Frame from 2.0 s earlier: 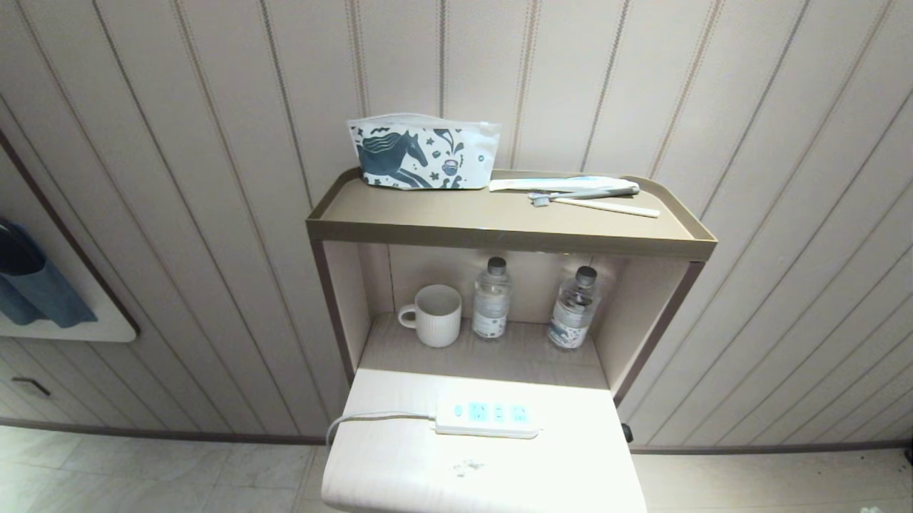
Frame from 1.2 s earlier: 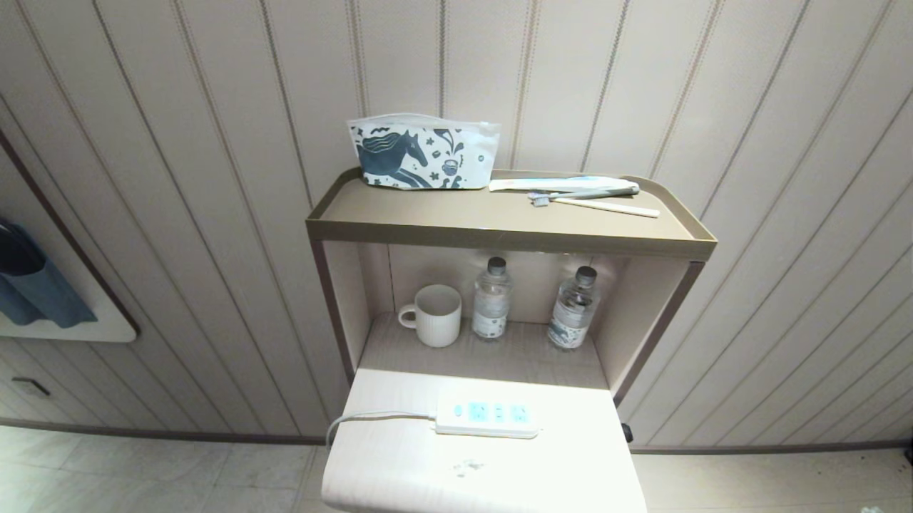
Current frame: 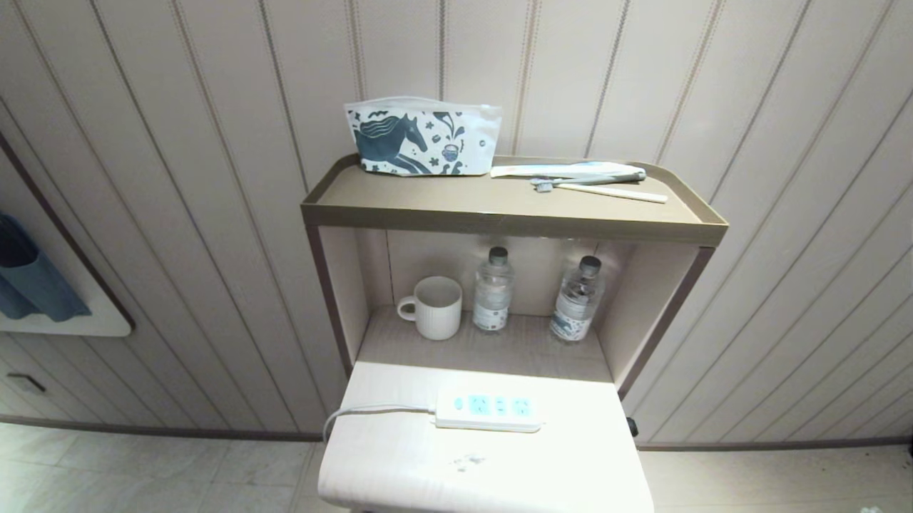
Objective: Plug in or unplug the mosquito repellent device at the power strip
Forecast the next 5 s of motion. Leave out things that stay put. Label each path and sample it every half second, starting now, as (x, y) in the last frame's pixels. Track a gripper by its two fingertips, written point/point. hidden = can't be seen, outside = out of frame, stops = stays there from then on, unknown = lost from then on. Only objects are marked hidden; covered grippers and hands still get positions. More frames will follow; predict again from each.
white and green mosquito repellent device: hidden hidden hidden hidden (896, 477) (768, 403) (698, 341) (660, 337) (642, 333) (634, 332) (631, 334)
white power strip: (488, 410) (492, 386) (497, 362) (499, 348) stops
robot's right gripper: outside outside outside outside (910, 505)/outside (710, 375)/(752, 360) (655, 312)/(705, 311) (625, 307)/(671, 311) (609, 299)/(654, 303) (599, 298)/(643, 302) (598, 311)/(642, 315)

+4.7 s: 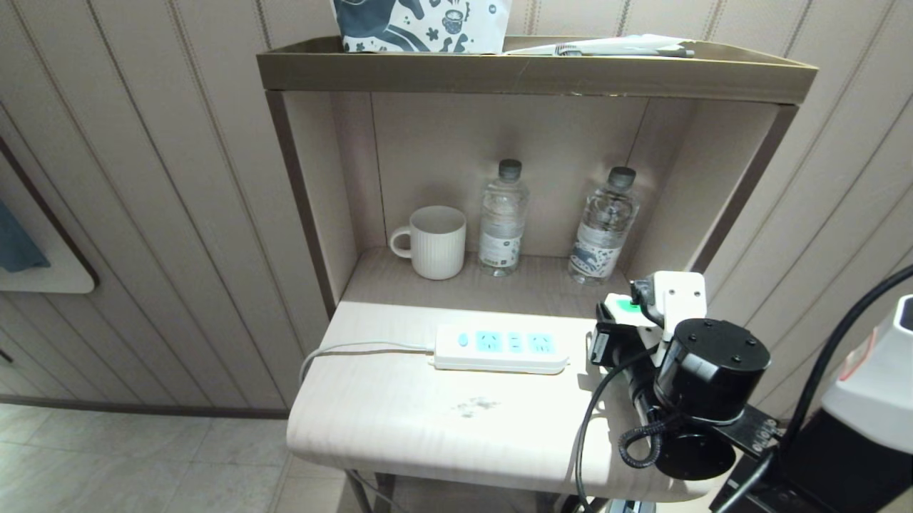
robot's right gripper: (597, 303)/(641, 306) (598, 312)/(642, 315) (590, 310)/(652, 315) (590, 306)/(668, 312) (615, 284)/(707, 285) (762, 271)/(767, 271) outside outside outside outside outside

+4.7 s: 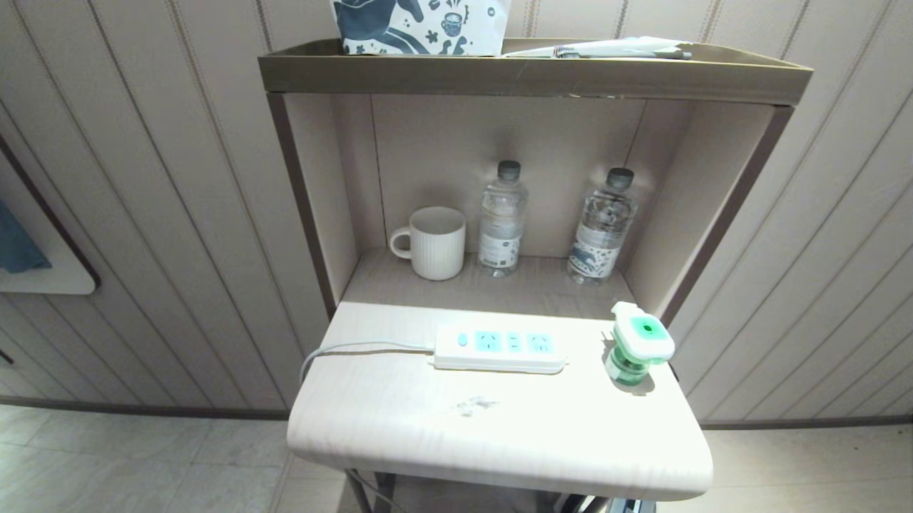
robot's right gripper: outside outside outside outside (811, 450)/(812, 449) (713, 400)/(716, 399) (656, 365)/(722, 351) (638, 323)/(721, 322) (603, 328)/(687, 325) stops

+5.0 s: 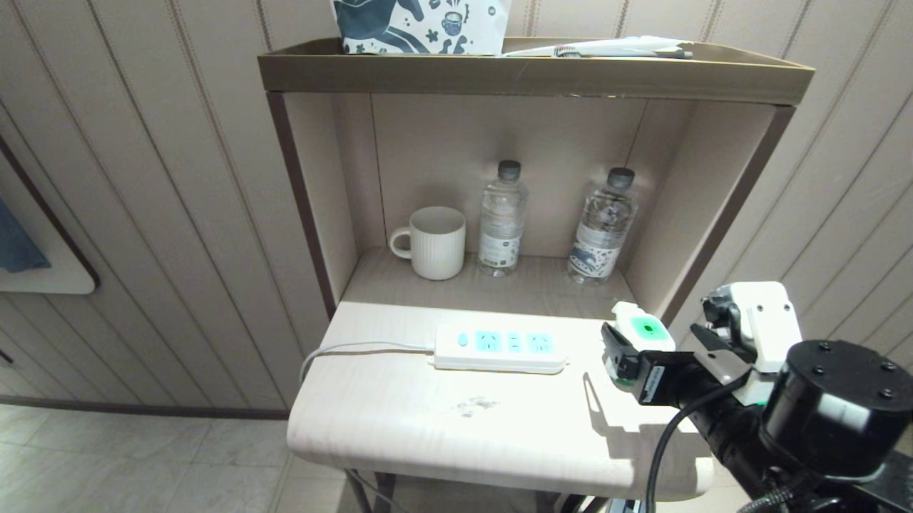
white and green mosquito repellent device: (639, 345) (639, 345) (639, 345) (639, 345) (641, 344) (641, 341) (706, 318) (782, 312) (845, 388) (822, 443) (776, 451)
robot's right gripper: (599, 326)/(686, 325) (595, 324)/(680, 324) (592, 327)/(675, 327) (594, 326)/(676, 326) (611, 330)/(654, 330) (613, 326)/(654, 326) (647, 300)/(695, 296) (746, 288)/(806, 278) (806, 347)/(863, 330) (783, 462)/(816, 419) (736, 478)/(759, 426)

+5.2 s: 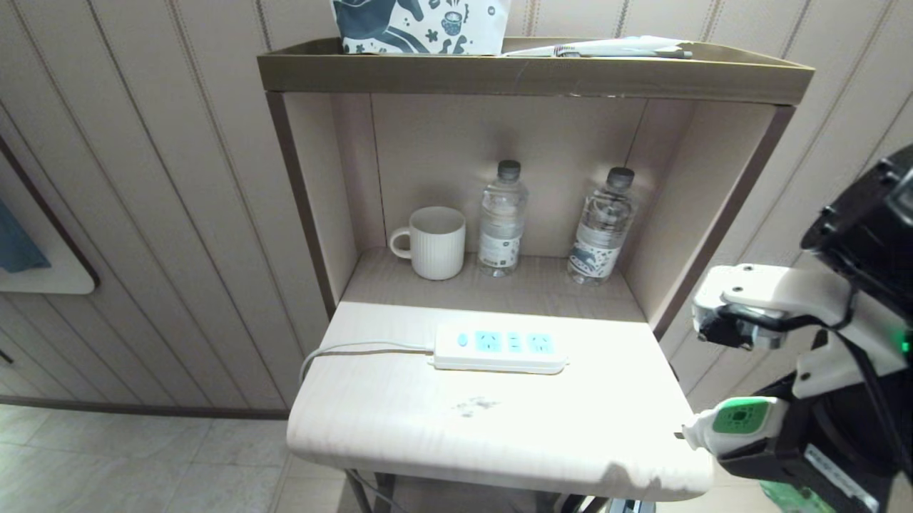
white and green mosquito repellent device: (759, 447) (739, 441) (736, 442) (736, 445) (736, 446) (735, 446) (729, 444) (714, 437) (716, 433) (718, 427) (720, 422)
white power strip: (499, 348) (499, 348) (497, 355) (494, 376) (489, 404) (487, 416) stops
robot's left gripper: outside outside outside outside outside outside outside outside (91, 461)/(93, 462) (244, 480)/(245, 481) (362, 486)/(364, 487)
robot's right gripper: (723, 465)/(744, 414) (705, 448)/(726, 402) (702, 451)/(723, 405) (703, 453)/(724, 407) (702, 453)/(723, 407) (702, 455)/(724, 408) (698, 454)/(719, 408) (675, 443)/(698, 401) (679, 442)/(702, 399) (680, 432)/(705, 391) (682, 425)/(707, 385)

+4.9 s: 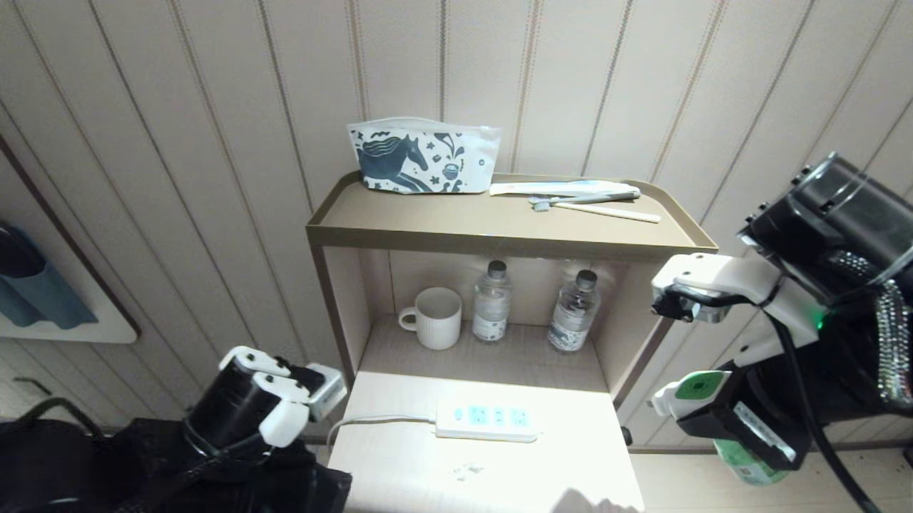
white and green mosquito repellent device: (719, 423) (724, 413) (725, 412) (726, 411) (729, 409) (730, 409) (730, 409) (726, 405) (726, 402) stops
white power strip: (486, 420) (486, 420) (486, 420) (486, 420) (486, 420) (486, 420) (486, 420) (488, 425) (488, 435) (487, 445) (486, 446)
robot's left gripper: (350, 487)/(352, 488) (423, 441)/(424, 442) (456, 425)/(457, 425) (469, 412)/(470, 412) (483, 382)/(484, 382) (484, 388)/(485, 388) (483, 387)/(484, 387) (478, 398)/(479, 398) (483, 414)/(484, 414) (487, 420)/(488, 421) (479, 383)/(480, 383)
robot's right gripper: (682, 426)/(707, 385) (688, 414)/(715, 376) (689, 412)/(716, 375) (689, 412)/(716, 374) (691, 411)/(718, 373) (692, 410)/(720, 373) (692, 410)/(719, 373) (689, 409)/(717, 372) (688, 403)/(715, 367) (688, 404)/(715, 368) (681, 401)/(708, 366)

